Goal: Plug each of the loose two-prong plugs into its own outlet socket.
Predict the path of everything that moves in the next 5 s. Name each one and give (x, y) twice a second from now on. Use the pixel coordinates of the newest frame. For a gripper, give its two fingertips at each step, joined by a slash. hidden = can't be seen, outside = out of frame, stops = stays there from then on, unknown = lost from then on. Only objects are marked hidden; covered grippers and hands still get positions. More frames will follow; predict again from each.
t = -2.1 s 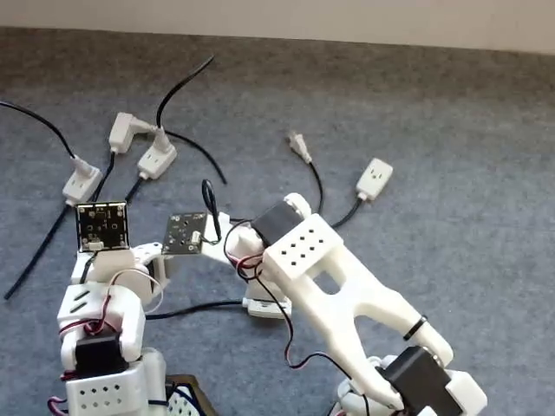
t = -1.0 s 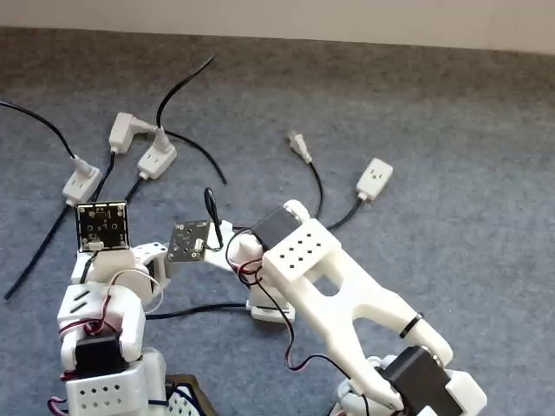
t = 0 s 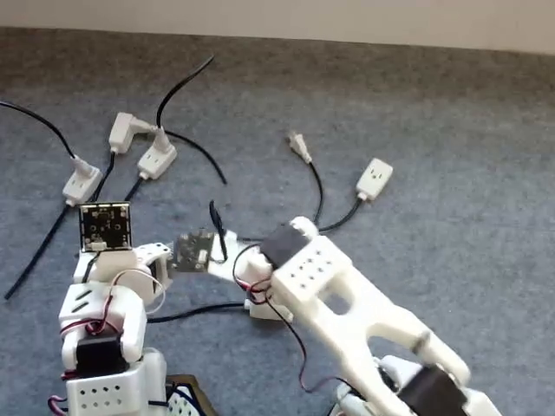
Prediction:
white outlet socket with black cord: (271, 307) (271, 306) (271, 306) (273, 306) (279, 305) (284, 303) (262, 253) (166, 169) (171, 180) (172, 185) (173, 187)
white two-prong plug with black cord: (265, 302) (265, 302) (265, 302) (267, 302) (273, 301) (279, 299) (258, 244) (161, 159) (166, 172) (167, 178) (167, 181)
left gripper: (126, 267)/(199, 254) (151, 265)/(227, 273) (193, 269)/(236, 311) (239, 280)/(254, 316) (257, 288)/(264, 317) (274, 295)/(274, 318) (250, 246)/(253, 271) (143, 173)/(161, 196) (152, 182)/(166, 201) (122, 160)/(149, 183) (112, 145)/(147, 167)
right gripper: (265, 305)/(274, 284) (332, 219)/(399, 183) (373, 281)/(420, 262) (380, 289)/(427, 277) (382, 289)/(429, 278) (383, 289)/(430, 278) (383, 289)/(430, 278) (383, 289)/(430, 278) (380, 289)/(427, 276) (385, 287)/(432, 276) (389, 271)/(435, 263)

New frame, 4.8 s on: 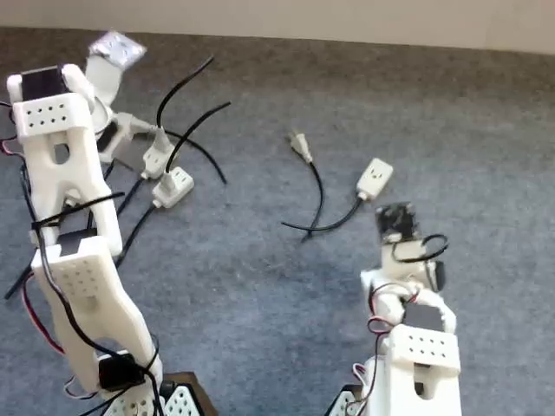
white outlet socket with black cord: (173, 187) (173, 187) (173, 187) (168, 184) (162, 183) stops
white two-prong plug with black cord: (167, 181) (167, 181) (167, 181) (153, 173) (141, 169) stops
white outlet socket with black cord: (374, 179) (374, 179) (374, 179) (374, 179) (380, 180) (359, 219) (318, 283) (284, 335) (283, 335) (281, 335) (276, 334)
white outlet socket with plug inserted: (82, 182) (82, 182) (82, 182) (82, 182) (82, 181) (81, 179) (79, 177) (77, 176) (72, 176) (67, 176) (65, 176)
left gripper: (104, 147)/(139, 172) (123, 141)/(159, 160) (142, 134)/(178, 148) (120, 141)/(163, 145) (91, 151)/(135, 148) (81, 155)/(124, 151) (75, 158)/(117, 154) (67, 161)/(109, 156) (55, 164)/(96, 158) (44, 167)/(83, 160) (41, 169)/(80, 162)
right gripper: (388, 286)/(435, 276) (390, 249)/(434, 244) (391, 212)/(432, 212) (371, 187)/(409, 197) (365, 178)/(398, 194) (348, 221)/(372, 225) (311, 292)/(326, 279) (283, 349)/(293, 316) (287, 345)/(307, 286) (291, 342)/(322, 255) (290, 336)/(327, 243)

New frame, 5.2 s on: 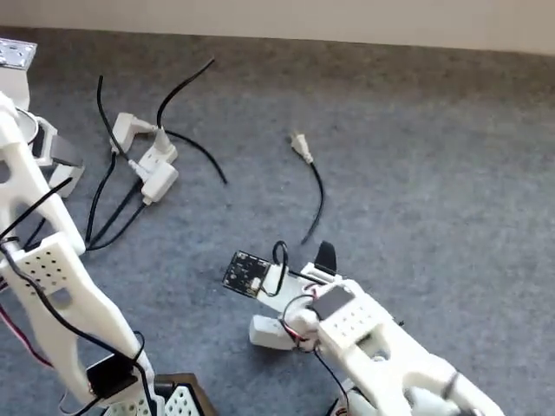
white outlet socket with black cord: (273, 334) (272, 354) (271, 351) (271, 351) (271, 350) (278, 331) (288, 300) (290, 294) (290, 294) (296, 286) (298, 280)
left gripper: (43, 169)/(82, 163) (59, 172)/(97, 181) (154, 176)/(193, 206) (211, 286)/(223, 320) (255, 336)/(256, 369) (257, 313)/(263, 343) (237, 267)/(251, 296) (251, 266)/(270, 290) (273, 291)/(294, 316) (285, 292)/(303, 313) (288, 288)/(303, 308)
right gripper: (289, 334)/(326, 244) (299, 288)/(356, 211) (415, 293)/(512, 282) (411, 316)/(506, 314) (405, 327)/(498, 325) (401, 328)/(494, 323) (400, 328)/(493, 322) (398, 327)/(491, 319) stops

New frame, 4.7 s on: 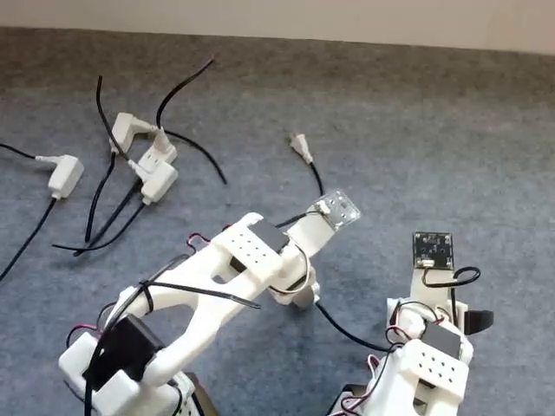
white outlet socket with black cord: (298, 282) (298, 279) (298, 277) (300, 277) (265, 284) (233, 287) (223, 283) (233, 282) (231, 288) (226, 297) (226, 297)
left gripper: (289, 290)/(305, 309) (287, 287)/(302, 307) (288, 288)/(304, 308) (291, 290)/(308, 311) (258, 291)/(265, 313) (225, 289)/(225, 313) (211, 286)/(203, 310) (223, 285)/(215, 310) (210, 257)/(214, 281) (193, 222)/(211, 245) (176, 226)/(205, 243)
right gripper: (400, 328)/(493, 318) (399, 327)/(491, 316) (398, 327)/(491, 315) (398, 327)/(491, 315) (396, 327)/(489, 312) (393, 327)/(487, 310) (391, 327)/(485, 307) (391, 327)/(485, 307) (391, 327)/(484, 307) (390, 327)/(484, 307) (364, 281)/(435, 262)

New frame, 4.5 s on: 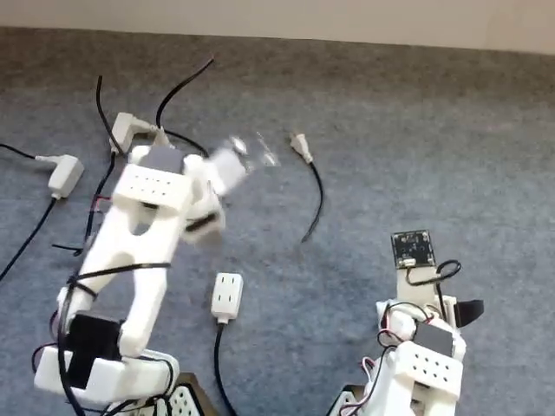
white two-prong plug with black cord: (300, 147) (300, 147) (300, 147) (300, 147) (300, 147) (300, 147) (294, 209) (289, 278) (296, 302) (297, 298) hidden
left gripper: (193, 222)/(211, 245) (176, 226)/(205, 243) (160, 230)/(199, 240) (144, 234)/(193, 237) stops
right gripper: (390, 327)/(484, 307) (364, 281)/(435, 262) (337, 235)/(387, 217) (310, 189)/(338, 172) (310, 192)/(332, 179) (310, 195)/(326, 187) (317, 236)/(328, 228) (325, 286)/(333, 276) (327, 325)/(337, 310) (307, 321)/(327, 295) (296, 328)/(316, 298)

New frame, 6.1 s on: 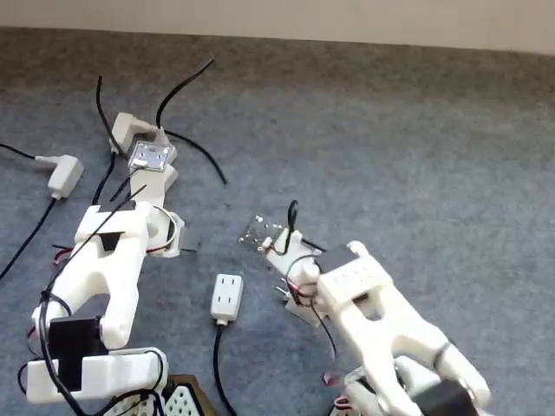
white outlet socket with black cord: (226, 297) (226, 297) (226, 297) (226, 297) (226, 297) (226, 297) (221, 291) (232, 286) (258, 281) (262, 282) (261, 289)
white two-prong plug with black cord: (295, 296) (282, 273) (269, 251) (273, 246) (353, 256) (371, 264) stops
left gripper: (147, 244)/(197, 250) (139, 224)/(195, 227) (131, 204)/(193, 205) (130, 218)/(187, 223) (180, 262)/(231, 274) (205, 288)/(244, 307) (214, 288)/(226, 310) (233, 283)/(226, 307) (258, 277)/(250, 300) (256, 270)/(248, 295) (245, 267)/(237, 296)
right gripper: (290, 309)/(303, 292) (278, 289)/(290, 271) (265, 269)/(278, 250) (268, 263)/(282, 244) (352, 268)/(367, 258) (370, 275)/(386, 266) stops

